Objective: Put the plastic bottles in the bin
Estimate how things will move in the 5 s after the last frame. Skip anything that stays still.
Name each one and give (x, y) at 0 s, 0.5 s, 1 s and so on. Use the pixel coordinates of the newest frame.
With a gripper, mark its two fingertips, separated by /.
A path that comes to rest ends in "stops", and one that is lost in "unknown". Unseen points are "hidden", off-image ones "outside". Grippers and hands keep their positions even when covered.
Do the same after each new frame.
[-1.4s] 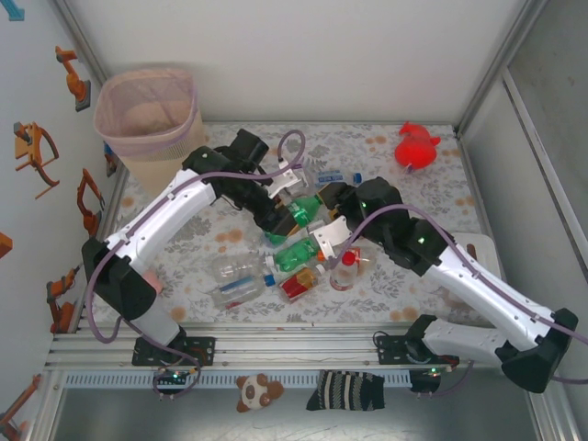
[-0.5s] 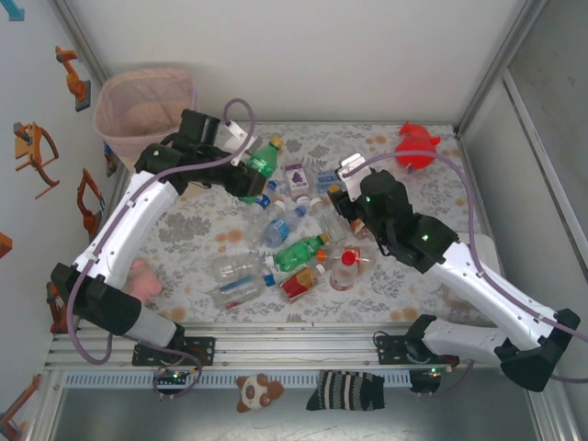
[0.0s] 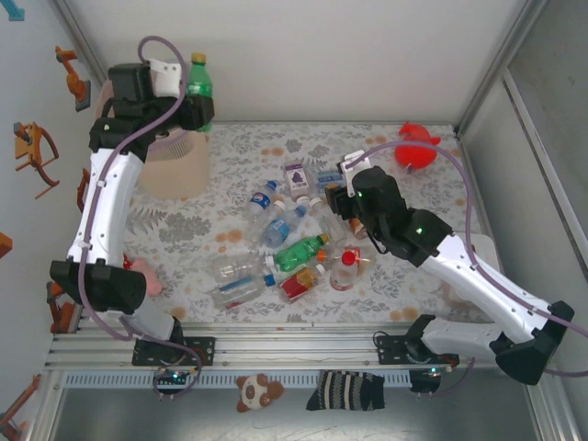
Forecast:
green bottle with yellow cap: (198, 96) (190, 104) (182, 111) (177, 120) (175, 128) hidden hidden hidden hidden hidden hidden
clear bottle with red cap: (345, 272) (345, 272) (345, 272) (345, 272) (345, 272) (345, 272) (345, 272) (345, 272) (345, 272) (345, 272) (340, 251)
robot's left gripper: (193, 102)/(211, 105) (159, 82)/(178, 81) (173, 118)/(189, 116) (176, 136)/(192, 135) (175, 149)/(197, 147) (167, 132)/(191, 130) (156, 106)/(182, 104) (172, 126)/(195, 124) (201, 144)/(221, 143) (215, 146)/(233, 146) (238, 155)/(252, 163)
robot's right gripper: (332, 186)/(353, 178) (332, 189)/(352, 181) (334, 190)/(355, 183) (336, 191)/(356, 184) (336, 191)/(357, 184) (338, 191)/(358, 184) (343, 203)/(364, 197) (343, 241)/(362, 232) (337, 258)/(355, 248) (339, 255)/(348, 250) (339, 233)/(349, 228)

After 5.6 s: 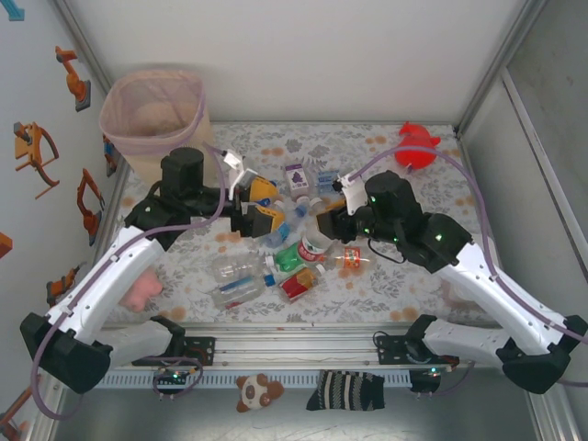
clear bottle with red cap: (318, 239) (302, 236) (295, 236) (280, 211) (266, 186) (251, 161) (189, 104) (158, 102) (140, 113) (146, 125) hidden
robot's left gripper: (277, 193)/(282, 219) (290, 215)/(289, 248) (294, 236)/(291, 261) (293, 239)/(290, 261) (289, 230)/(289, 251) (245, 168)/(259, 184) (179, 111)/(200, 119) (143, 108)/(164, 111) (131, 126)/(151, 128) (139, 142)/(162, 145) (134, 131)/(161, 134)
robot's right gripper: (317, 217)/(326, 212) (300, 214)/(308, 207) (297, 212)/(303, 206) (296, 214)/(302, 207) (305, 209)/(324, 193) (323, 201)/(348, 187) (324, 205)/(349, 192) stops

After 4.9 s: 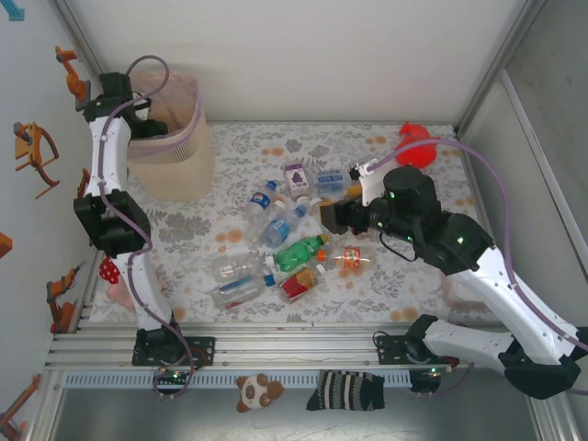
robot's left gripper: (135, 136)/(161, 139) (138, 109)/(165, 111) (190, 136)/(214, 146) (223, 216)/(237, 235) (231, 255)/(241, 276) (239, 261)/(250, 283) (240, 265)/(256, 283) (250, 276)/(262, 298) (249, 278)/(259, 299) (246, 280)/(255, 299) (247, 279)/(256, 295)

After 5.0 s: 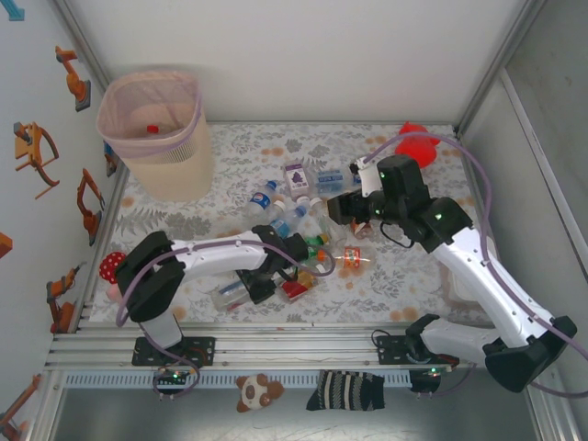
clear bottle with blue cap and red-blue label: (241, 291) (243, 246) (204, 165) (176, 106) (166, 102) (166, 118) (164, 132) (169, 137) stops
robot's left gripper: (247, 279)/(256, 295) (247, 235)/(259, 250) (210, 157)/(229, 167) (168, 94)/(189, 95) (144, 95)/(156, 81) (156, 120)/(160, 104) (158, 132)/(164, 106) (151, 106)/(163, 79) (183, 127)/(205, 117) (206, 169)/(222, 181) (237, 221)/(244, 247)
robot's right gripper: (330, 204)/(354, 195) (333, 202)/(358, 194) (334, 202)/(358, 194) (336, 200)/(360, 193) (339, 200)/(364, 193) (341, 199)/(366, 192) (341, 198)/(367, 192) (343, 198)/(368, 192) (343, 198)/(368, 191) (340, 199)/(365, 192) (338, 199)/(363, 192)

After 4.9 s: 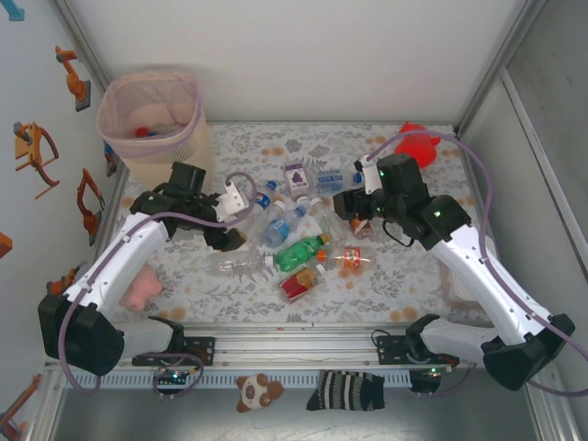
clear unlabelled bottle with white cap: (238, 263) (238, 263) (238, 263) (238, 263) (239, 261) (235, 257) (215, 214) (192, 161) (164, 113) (132, 91) (136, 110)
robot's left gripper: (234, 214)/(243, 238) (240, 241)/(241, 270) (239, 248)/(239, 278) (238, 253)/(238, 278) (238, 256)/(238, 276) (236, 252)/(236, 270) (232, 221)/(237, 239) (212, 167)/(226, 181) (157, 112)/(179, 121) (122, 94)/(144, 97) (131, 114)/(150, 115)

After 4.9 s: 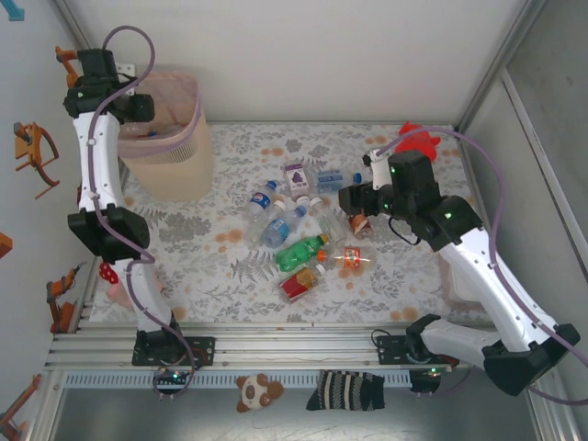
clear unlabelled bottle with white cap: (134, 108) (143, 117) (152, 125) (161, 130) (169, 130) stops
brown coffee bottle: (356, 215) (356, 215) (356, 215) (356, 215) (356, 215) (356, 215) (356, 215) (359, 209) (363, 203) (364, 190) (359, 183)
robot's left gripper: (128, 108)/(148, 109) (141, 135)/(159, 135) (143, 144)/(166, 143) (140, 139)/(166, 138) (141, 117)/(169, 115) (153, 130)/(179, 127) (167, 149)/(191, 147) (165, 151)/(188, 150) (168, 152)/(191, 151) (194, 143)/(215, 148) (253, 142)/(270, 156)
robot's right gripper: (342, 193)/(367, 187) (341, 193)/(366, 187) (341, 195)/(366, 188) (341, 195)/(366, 188) (343, 197)/(367, 192) (344, 189)/(363, 185) (342, 192)/(357, 188) (342, 201)/(354, 197) (345, 198)/(354, 195) (348, 162)/(358, 160) (344, 144)/(354, 142)

